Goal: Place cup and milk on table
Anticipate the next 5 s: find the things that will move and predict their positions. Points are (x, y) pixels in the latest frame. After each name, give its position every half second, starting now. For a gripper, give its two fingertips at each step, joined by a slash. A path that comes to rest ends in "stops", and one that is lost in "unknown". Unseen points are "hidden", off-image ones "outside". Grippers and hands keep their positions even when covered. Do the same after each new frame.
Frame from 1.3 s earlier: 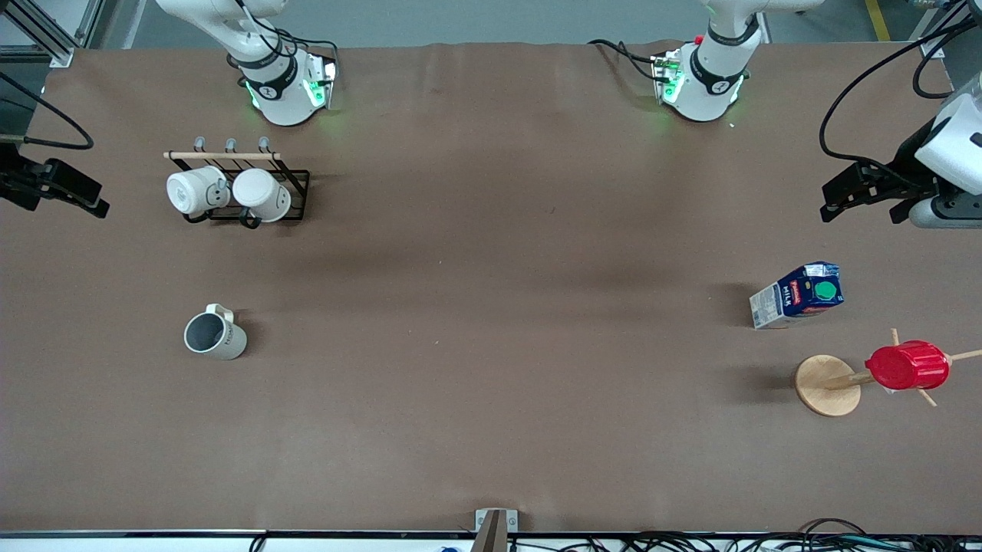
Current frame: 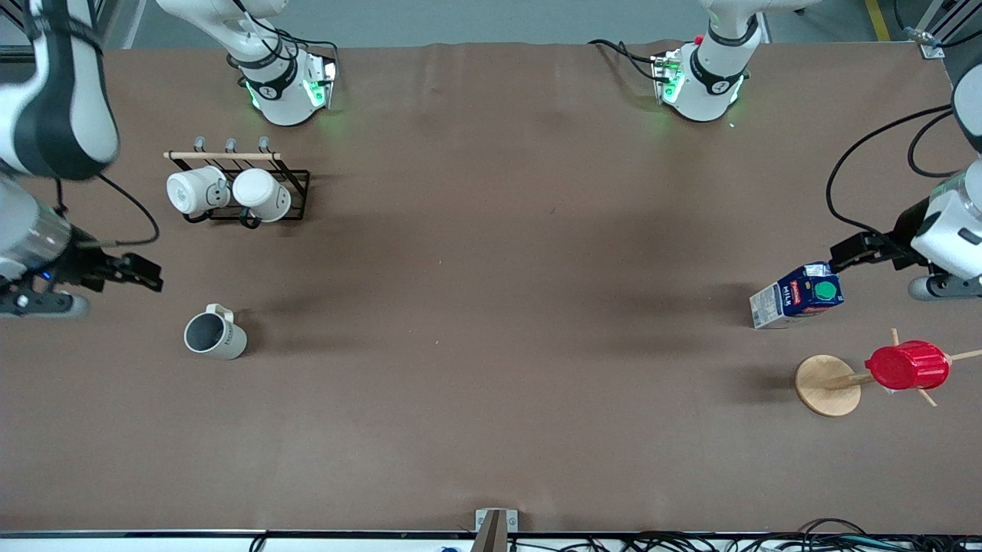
grey mug: (215, 333) (215, 333) (215, 333) (212, 334) (244, 330) (343, 314) (442, 298) (493, 291) stops
blue and white milk carton: (796, 294) (796, 294) (796, 294) (796, 294) (797, 296) (800, 302) (803, 307) (791, 315) (747, 321) (678, 321) (624, 320)
robot's left gripper: (834, 268)/(892, 265) (810, 288)/(862, 284) (809, 292)/(858, 290) (804, 290)/(851, 287) (799, 287)/(846, 285) (804, 287)/(830, 285) (810, 291)/(831, 290) (805, 306)/(828, 306) (760, 309)/(783, 309) (686, 311)/(708, 312) (628, 309)/(649, 309)
robot's right gripper: (103, 286)/(157, 286) (143, 337)/(190, 334) (163, 342)/(206, 336) (185, 340)/(198, 338) (184, 339)/(186, 339) (307, 320)/(309, 320) (446, 296)/(449, 297) (475, 287)/(478, 288) (478, 292)/(487, 293) (454, 291)/(494, 298) (240, 294)/(291, 315)

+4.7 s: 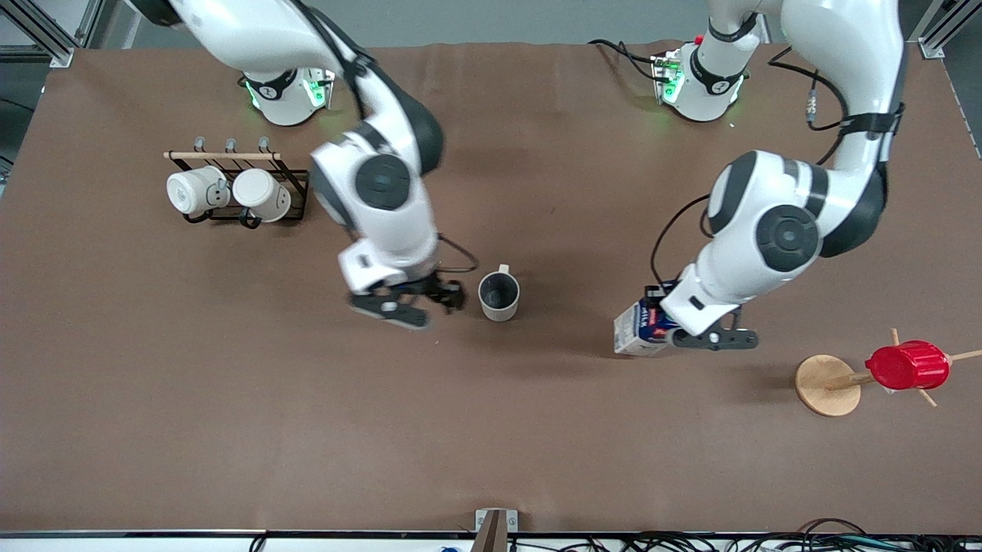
blue and white milk carton: (648, 320) (608, 319) (571, 311) (553, 291) (549, 279) stops
robot's left gripper: (656, 308)/(677, 308) (616, 306)/(637, 305) (577, 295)/(598, 294) (549, 275)/(570, 275) (551, 268)/(571, 267) (542, 267)/(576, 266) (545, 269)/(593, 267) (628, 270)/(681, 265) (721, 243)/(778, 240) (757, 239)/(815, 237) (778, 236)/(838, 235)
robot's right gripper: (401, 295)/(447, 309) (146, 285)/(201, 307) (45, 225)/(107, 238) (30, 217)/(93, 226) stops

